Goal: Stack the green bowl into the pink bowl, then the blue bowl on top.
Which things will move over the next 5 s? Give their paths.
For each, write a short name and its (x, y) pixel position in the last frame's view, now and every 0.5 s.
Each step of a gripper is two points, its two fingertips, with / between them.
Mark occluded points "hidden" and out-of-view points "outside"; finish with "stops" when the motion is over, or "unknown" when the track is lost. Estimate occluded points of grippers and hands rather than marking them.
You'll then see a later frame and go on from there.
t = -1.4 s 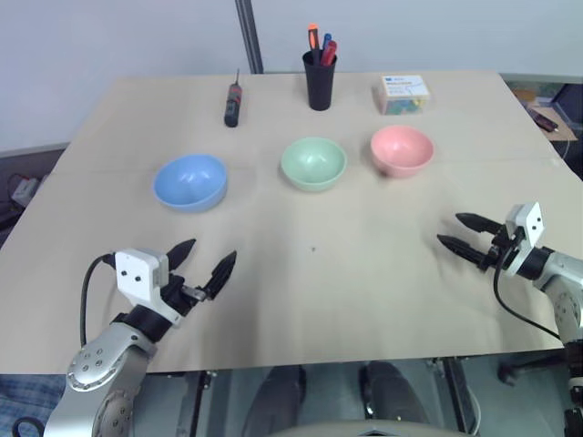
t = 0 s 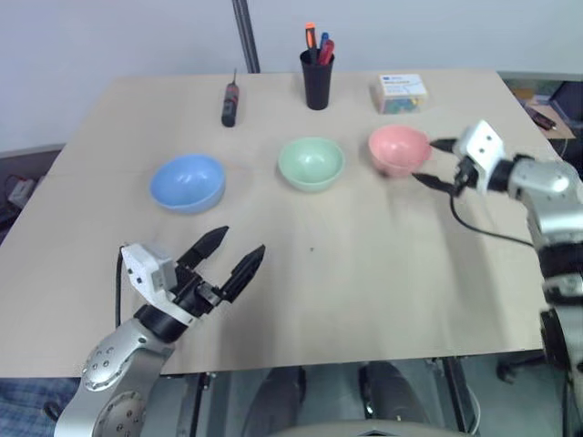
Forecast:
pink bowl: (401, 150) (401, 150) (400, 145) (390, 189) (359, 228) (352, 235) stops
green bowl: (312, 164) (312, 164) (312, 164) (312, 164) (312, 164) (312, 164) (312, 164) (313, 163) (318, 165) (336, 185) (354, 205)
left gripper: (229, 226)/(265, 245) (234, 225)/(270, 245) (236, 225)/(272, 245) (240, 226)/(275, 248) (245, 223)/(278, 247) (248, 216)/(280, 240) (220, 211)/(255, 230) (189, 220)/(230, 235) (188, 216)/(230, 232) (207, 206)/(245, 225) (226, 196)/(259, 219)
right gripper: (428, 143)/(411, 174) (400, 155)/(386, 182) (390, 165)/(381, 176) (389, 213)/(386, 224) (358, 239)/(363, 267) (353, 180)/(348, 225) (323, 155)/(313, 195) (308, 165)/(300, 196) (310, 183)/(307, 194) (332, 207)/(332, 220) (354, 231)/(356, 246)

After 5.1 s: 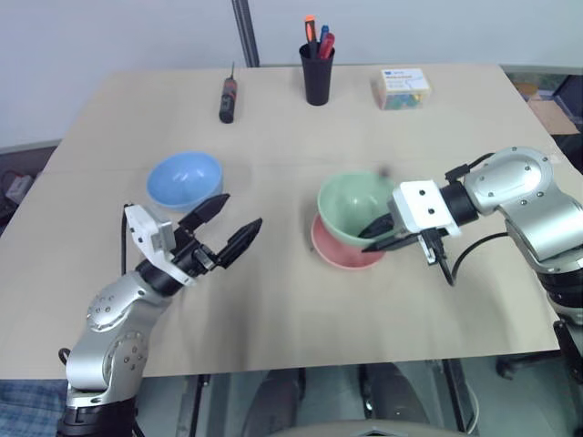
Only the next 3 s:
green bowl: (358, 208) (355, 232) stops
blue bowl: (188, 183) (188, 183) (188, 183) (190, 181) (193, 178) (296, 132) (353, 211)
left gripper: (230, 194)/(262, 218) (216, 187)/(250, 209) (195, 178)/(231, 196) (203, 184)/(229, 198) (217, 187)/(229, 192) (304, 153)/(317, 165) (352, 236)/(352, 251)
right gripper: (358, 236)/(361, 251) (383, 206)/(387, 242) (427, 176)/(420, 216) (435, 166)/(426, 209) stops

